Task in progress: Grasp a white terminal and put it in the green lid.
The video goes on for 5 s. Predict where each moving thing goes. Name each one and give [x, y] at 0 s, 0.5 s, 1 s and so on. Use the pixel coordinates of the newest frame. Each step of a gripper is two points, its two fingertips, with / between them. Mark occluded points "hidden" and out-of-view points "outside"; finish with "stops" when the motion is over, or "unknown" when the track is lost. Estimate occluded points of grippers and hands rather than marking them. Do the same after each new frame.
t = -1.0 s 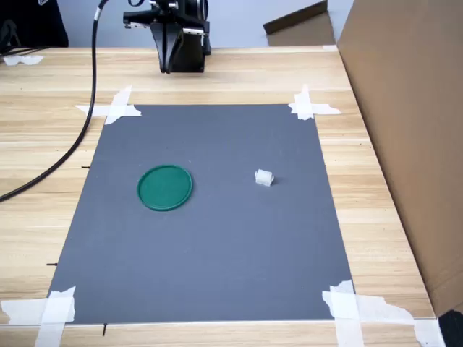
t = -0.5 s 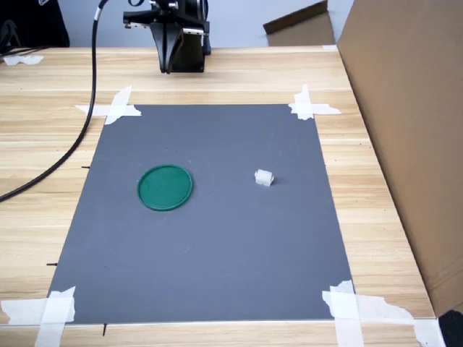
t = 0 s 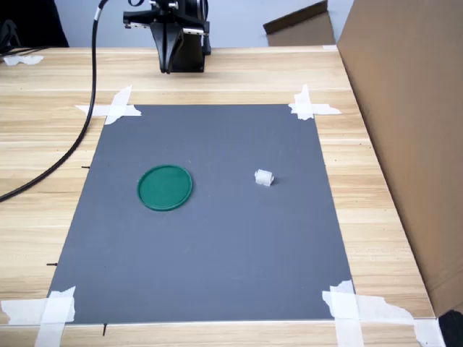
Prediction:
gripper: [166, 73]/[166, 73] [166, 72]/[166, 72] [193, 46]/[193, 46] [209, 28]/[208, 29] [210, 31]/[187, 55] [239, 57]/[223, 87] [248, 93]/[226, 123] [277, 94]/[262, 125] [272, 115]/[260, 143] [281, 136]/[270, 167] [268, 146]/[259, 176]

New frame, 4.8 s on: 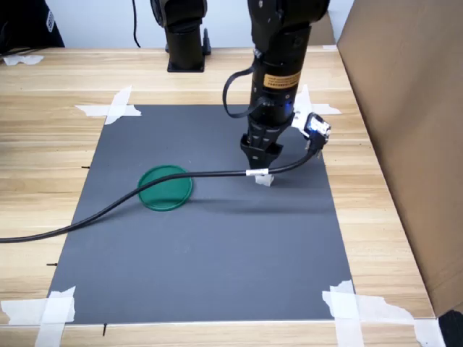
white terminal: [264, 178] [264, 178] [264, 178] hidden hidden hidden [201, 157] [170, 162] [163, 173] [162, 183] [161, 184]
gripper: [269, 142]/[259, 173] [274, 155]/[266, 185] [267, 156]/[261, 187] [268, 162]/[260, 192] [267, 169]/[261, 191] [267, 177]/[265, 182] [223, 159]/[217, 164] [162, 158]/[156, 162] [163, 172]/[158, 176] [166, 178]/[157, 184] [175, 157]/[145, 174]

